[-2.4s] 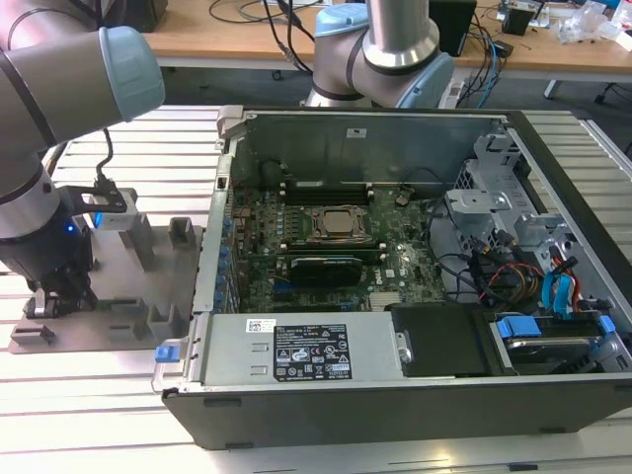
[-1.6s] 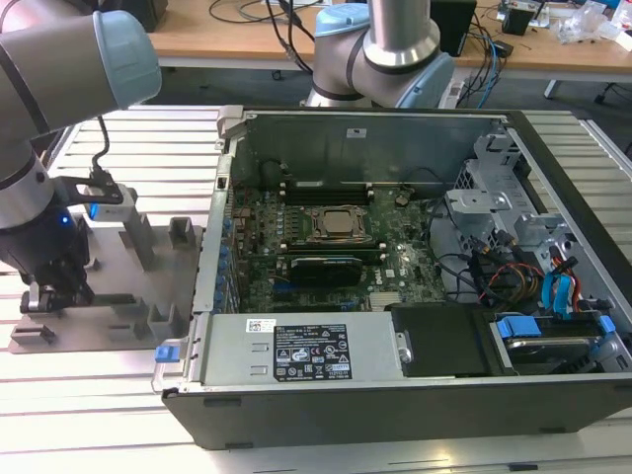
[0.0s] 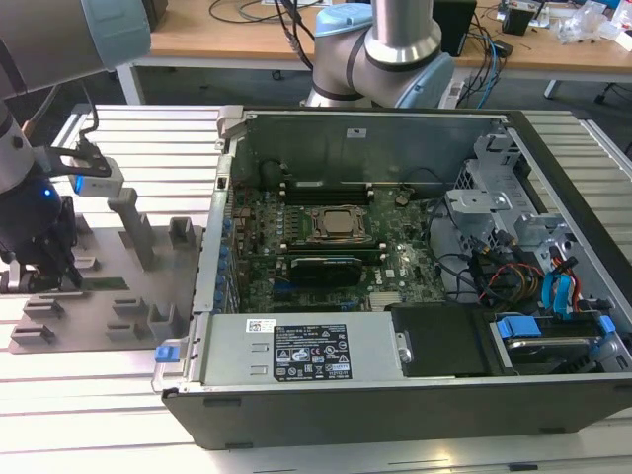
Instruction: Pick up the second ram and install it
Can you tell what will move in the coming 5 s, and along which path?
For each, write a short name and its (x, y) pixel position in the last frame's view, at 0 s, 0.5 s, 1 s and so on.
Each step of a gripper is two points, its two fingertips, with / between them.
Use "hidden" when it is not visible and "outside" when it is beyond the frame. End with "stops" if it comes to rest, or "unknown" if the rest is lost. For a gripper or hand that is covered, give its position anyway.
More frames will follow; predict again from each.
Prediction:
green RAM stick: (69, 285) (66, 281) (61, 276) (56, 270) (52, 265) (48, 261) (43, 254) (38, 247) (33, 240) (28, 233) (25, 225)
gripper: (75, 283)/(75, 286) (72, 279)/(72, 281) (68, 272)/(67, 275) (64, 268)/(63, 270) (61, 263)/(60, 265) (57, 257)/(56, 260) (54, 252)/(53, 255) (50, 248)/(49, 250) (46, 242)/(45, 245) (38, 231)/(37, 234) (27, 214)/(25, 217)

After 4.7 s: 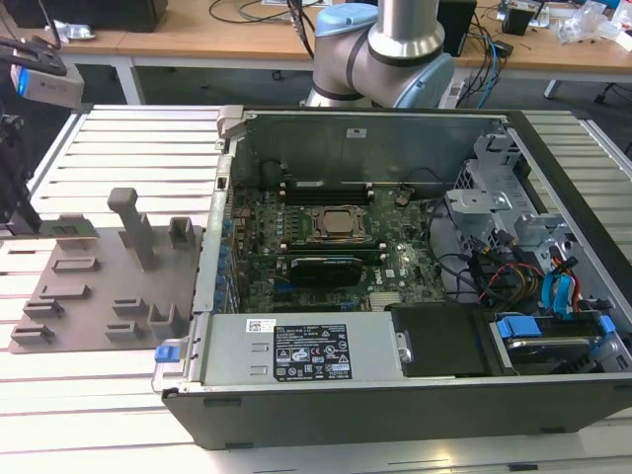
green RAM stick: (26, 230) (24, 221) (23, 212) (22, 202) (20, 193) (38, 190) (62, 190) (86, 190) (112, 190) (138, 190) (164, 189)
gripper: (36, 227)/(34, 230) (16, 199)/(15, 202) (8, 187)/(6, 189) (8, 186)/(7, 189) (24, 186)/(23, 189) (49, 186)/(47, 189) (76, 186)/(75, 189) (104, 186)/(104, 188) (124, 186)/(123, 188) (146, 186)/(145, 188) (175, 185)/(175, 188)

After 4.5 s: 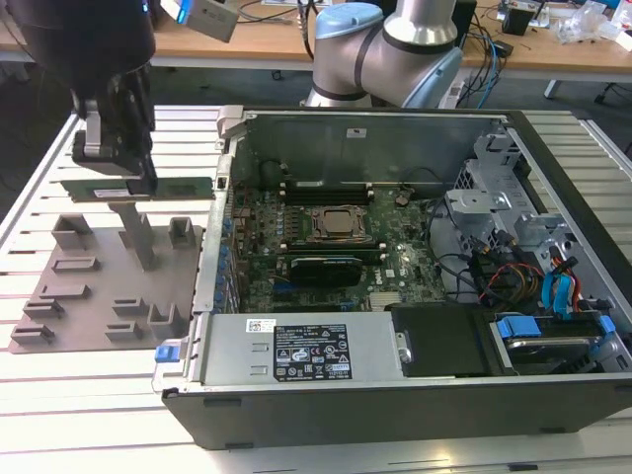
green RAM stick: (138, 190) (164, 189) (187, 189) (206, 189) (225, 189) (242, 189) (259, 189) (276, 189) (293, 188) (309, 185) (325, 182)
gripper: (146, 186)/(145, 188) (175, 185)/(175, 188) (201, 185)/(201, 188) (221, 185)/(220, 188) (234, 185)/(234, 187) (252, 185)/(252, 187) (269, 182)/(269, 185) (286, 185)/(287, 188) (301, 181)/(301, 184) (319, 176)/(319, 178) (337, 173)/(338, 175)

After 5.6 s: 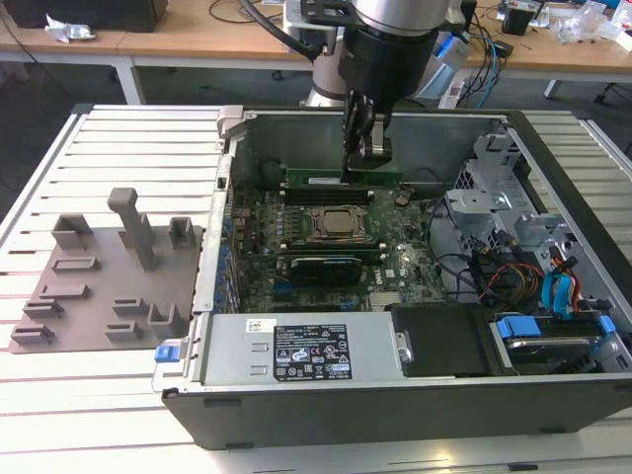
green RAM stick: (344, 179) (355, 182) (357, 182) (357, 182) (357, 182) (356, 185) (355, 189) (355, 194) (354, 199) (353, 204) (351, 209)
gripper: (349, 177)/(349, 179) (359, 180)/(360, 182) (360, 180)/(361, 182) (360, 180)/(361, 182) (360, 180)/(361, 182) (360, 181)/(360, 183) (359, 186)/(359, 188) (358, 191)/(358, 193) (357, 197)/(357, 199) (356, 203)/(356, 205) (355, 208)/(355, 210)

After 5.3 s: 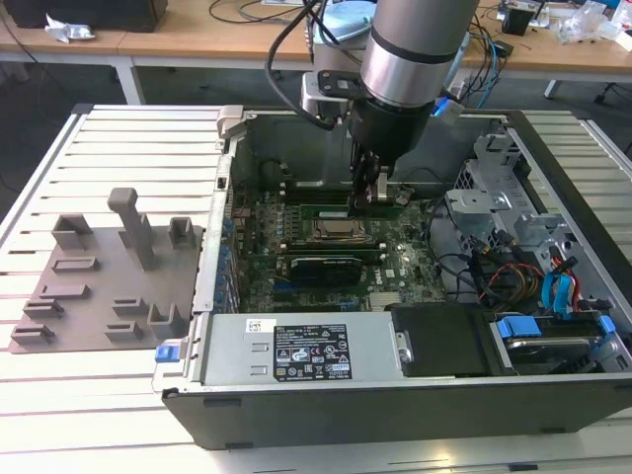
green RAM stick: (351, 212) (350, 216) (349, 220) (348, 223) (347, 226) (346, 230) (345, 233) (344, 236) stops
gripper: (355, 210)/(355, 212) (354, 214)/(354, 216) (353, 218)/(354, 220) (353, 220)/(353, 222) (351, 222)/(352, 224) (350, 226)/(350, 228) (348, 230)/(349, 232) stops

